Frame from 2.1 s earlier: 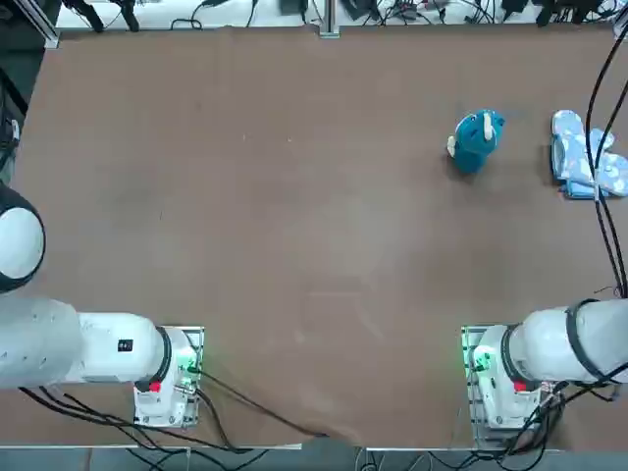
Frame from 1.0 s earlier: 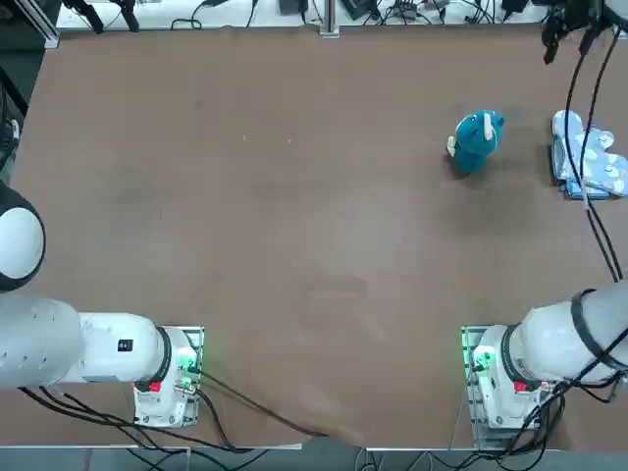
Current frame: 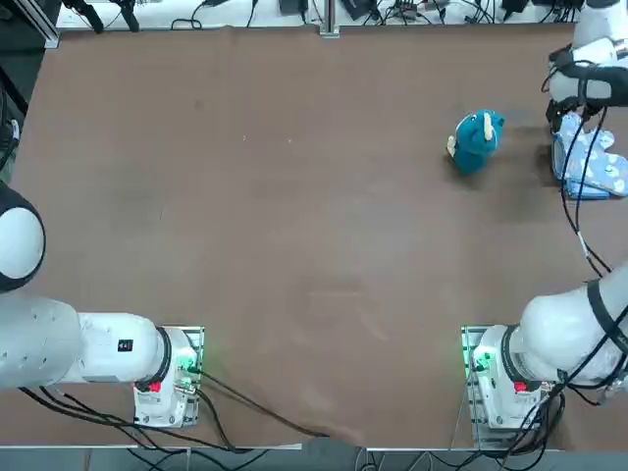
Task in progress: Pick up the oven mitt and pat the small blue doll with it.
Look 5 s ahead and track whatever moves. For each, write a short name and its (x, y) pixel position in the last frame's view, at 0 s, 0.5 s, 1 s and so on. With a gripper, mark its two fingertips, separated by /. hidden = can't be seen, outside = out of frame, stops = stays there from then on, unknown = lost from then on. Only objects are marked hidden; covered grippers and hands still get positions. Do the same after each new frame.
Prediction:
light blue spotted oven mitt: (592, 161) (592, 161) (592, 161) (592, 161) (594, 162) (596, 161) (597, 147) (587, 114) (570, 103) (551, 100) (529, 102)
right gripper: (555, 131)/(585, 122) (555, 143)/(583, 135) (552, 149)/(580, 142) (554, 154)/(577, 147) (561, 155)/(573, 151) (566, 151)/(573, 148) (576, 125)/(583, 122) (586, 85)/(593, 84) (574, 77)/(581, 77) (556, 79)/(563, 79) (540, 78)/(547, 78)

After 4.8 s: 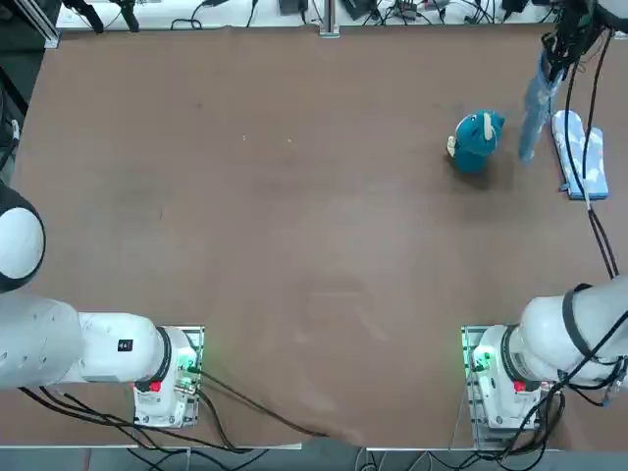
light blue spotted oven mitt: (539, 104) (520, 101) (513, 101) (520, 104) (526, 108) (521, 111) (509, 105) (513, 94) (572, 93) (620, 100) (623, 132)
right gripper: (551, 80)/(557, 80) (530, 75)/(537, 76) (522, 74)/(530, 75) (527, 76)/(535, 77) (533, 78)/(541, 79) (524, 80)/(532, 80) (513, 78)/(521, 78) (520, 64)/(528, 64) (574, 62)/(581, 61) (615, 69)/(622, 68) (612, 107)/(619, 105)

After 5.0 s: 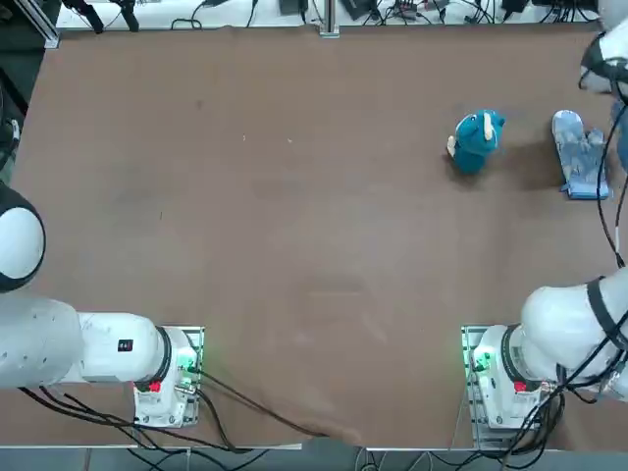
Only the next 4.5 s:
light blue spotted oven mitt: (623, 132) (615, 148) (604, 162) (596, 163) (593, 159) stops
right gripper: (612, 107)/(619, 105) (594, 135)/(601, 132) (573, 150)/(580, 147) (563, 153)/(573, 149) (551, 140)/(575, 131) (546, 105)/(575, 91) (543, 63)/(576, 52) (542, 29)/(576, 24) (540, 16)/(575, 13) (540, 23)/(576, 20)

